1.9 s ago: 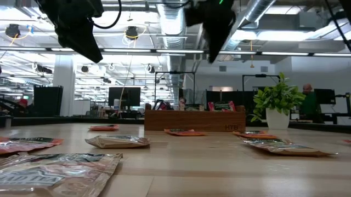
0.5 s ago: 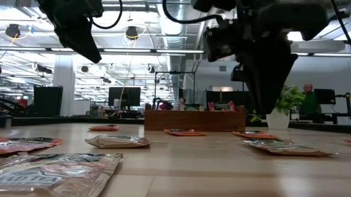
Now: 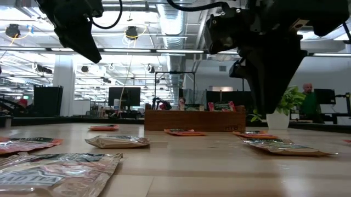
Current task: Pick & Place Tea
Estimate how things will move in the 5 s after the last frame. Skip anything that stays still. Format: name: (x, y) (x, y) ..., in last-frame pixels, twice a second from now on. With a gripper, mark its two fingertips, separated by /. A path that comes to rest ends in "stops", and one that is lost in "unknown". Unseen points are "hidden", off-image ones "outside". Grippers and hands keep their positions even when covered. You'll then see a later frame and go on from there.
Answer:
tan tea packet: (287, 147) (287, 147) (285, 147) (258, 125) (231, 103) (208, 87) (199, 94) (190, 102) (189, 96) (190, 85) (196, 79)
robot's left gripper: (100, 61)/(101, 59) (100, 61)/(101, 59) (100, 61)/(101, 59) (100, 61)/(101, 59) (100, 61)/(101, 59) (100, 61)/(102, 58) (101, 61)/(102, 58) (103, 59)/(105, 57) (104, 59)/(106, 56) (104, 58)/(106, 55) (107, 56)/(110, 53)
robot's right gripper: (269, 112)/(264, 114) (274, 128)/(269, 129) (279, 143)/(275, 143) (279, 141)/(279, 141) (261, 103)/(261, 103) (211, 72)/(211, 72) (202, 81)/(202, 81) (199, 94)/(199, 94) (202, 96)/(202, 96) (201, 83)/(201, 83) (210, 75)/(210, 75)

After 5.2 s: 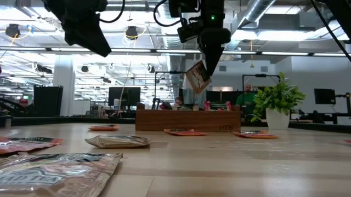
tan tea packet: (199, 77) (193, 77) (190, 76) (187, 76) (186, 76) (184, 75) (183, 75) (183, 74) (176, 83) (184, 66) (192, 36)
robot's left gripper: (108, 55)/(111, 52) (126, 42)/(129, 37) (151, 51)/(156, 47) (169, 53)/(175, 46) (177, 60)/(184, 54) (178, 63)/(185, 58) (178, 69)/(185, 65) (182, 69)/(183, 69) (177, 77)/(177, 77) (182, 67)/(182, 67) (190, 25)/(190, 25)
robot's right gripper: (211, 76)/(211, 76) (205, 76)/(205, 76) (204, 76)/(204, 76) (200, 75)/(200, 75) (199, 75)/(199, 75) (198, 75)/(198, 75) (197, 75)/(197, 75) (197, 75)/(197, 75) (212, 75)/(212, 75) (201, 38)/(201, 38) (210, 15)/(210, 16)

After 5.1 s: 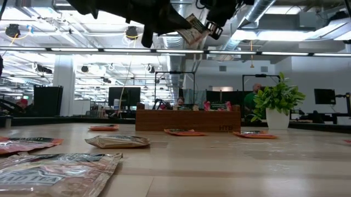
tan tea packet: (194, 30) (194, 28) (193, 26) (189, 36) (190, 34) (191, 36) (193, 44) (192, 56) (190, 71) (188, 84) (187, 89)
robot's left gripper: (190, 25)/(190, 25) (191, 24)/(191, 24) (191, 21)/(191, 21) (187, 32)/(187, 32) (189, 27)/(189, 27) (189, 28)/(189, 28) (184, 40)/(186, 37) (143, 65)/(149, 65) (101, 79)/(107, 82) (91, 89)/(96, 93) (91, 90)/(96, 94)
robot's right gripper: (209, 17)/(209, 18) (205, 20)/(203, 24) (200, 24)/(196, 32) (201, 24)/(198, 32) (197, 25)/(195, 31) (196, 32)/(195, 32) (196, 36)/(196, 36) (200, 48)/(200, 48) (195, 66)/(195, 66) (193, 77)/(193, 77) (190, 79)/(190, 79)

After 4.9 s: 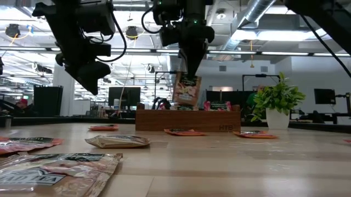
tan tea packet: (187, 89) (186, 89) (191, 99) (191, 101) (190, 105) (188, 116) stops
robot's left gripper: (91, 90)/(96, 94) (93, 89)/(99, 93) (94, 89)/(99, 93) (96, 89)/(102, 93) (97, 89)/(102, 93) (96, 90)/(102, 93) (98, 94)/(101, 96) (122, 83)/(121, 77) (163, 58)/(166, 48) (134, 109)/(136, 106) (126, 115)/(127, 111)
robot's right gripper: (191, 79)/(191, 79) (191, 80)/(191, 80) (195, 90)/(195, 90) (194, 90)/(194, 90) (194, 90)/(194, 91) (204, 81)/(203, 82) (231, 33)/(230, 36) (254, 35)/(254, 40) (262, 28)/(261, 33) (282, 23)/(279, 28) (284, 24)/(280, 29)

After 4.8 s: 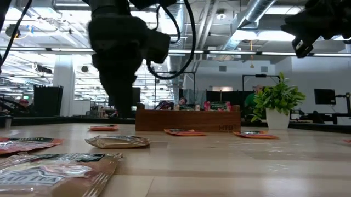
tan tea packet: (118, 142) (119, 141) (120, 139) (130, 131) (166, 87) (189, 61) (196, 60) (202, 58) (203, 50) (203, 48) (203, 48)
robot's left gripper: (128, 117)/(129, 114) (127, 117)/(129, 113) (119, 150)/(120, 153) (138, 134)/(139, 135) (168, 76)/(168, 76) (186, 54)/(186, 54) (196, 52)/(196, 52) (202, 50)/(202, 50) (201, 40)/(201, 40) stops
robot's right gripper: (284, 23)/(281, 28) (284, 24)/(280, 29) (286, 22)/(282, 27) (286, 23)/(282, 28) (287, 22)/(283, 28) (284, 26)/(280, 31) (257, 31)/(255, 37) (225, 35)/(224, 46) (212, 38)/(212, 50) (206, 34)/(206, 45) (206, 35)/(206, 43)

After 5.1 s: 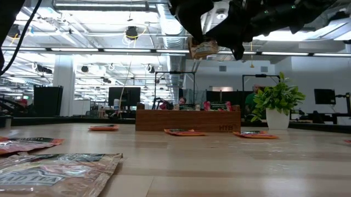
tan tea packet: (203, 48) (203, 48) (204, 50) (203, 59) (189, 84) (186, 99) (186, 104) (186, 106) (186, 106) (187, 111) (188, 116)
robot's left gripper: (200, 40)/(200, 40) (201, 40)/(201, 40) (199, 38)/(200, 39) (176, 35)/(177, 42) (133, 31)/(137, 34) (124, 28)/(129, 28) (124, 31)/(129, 31) stops
robot's right gripper: (206, 36)/(206, 43) (206, 39)/(206, 39) (206, 40)/(206, 40) (206, 44)/(206, 44) (189, 76)/(189, 76) (187, 88)/(187, 88) (188, 95)/(188, 95) (187, 94)/(187, 94) (187, 95)/(187, 95) (186, 94)/(188, 95) (187, 74)/(190, 76)

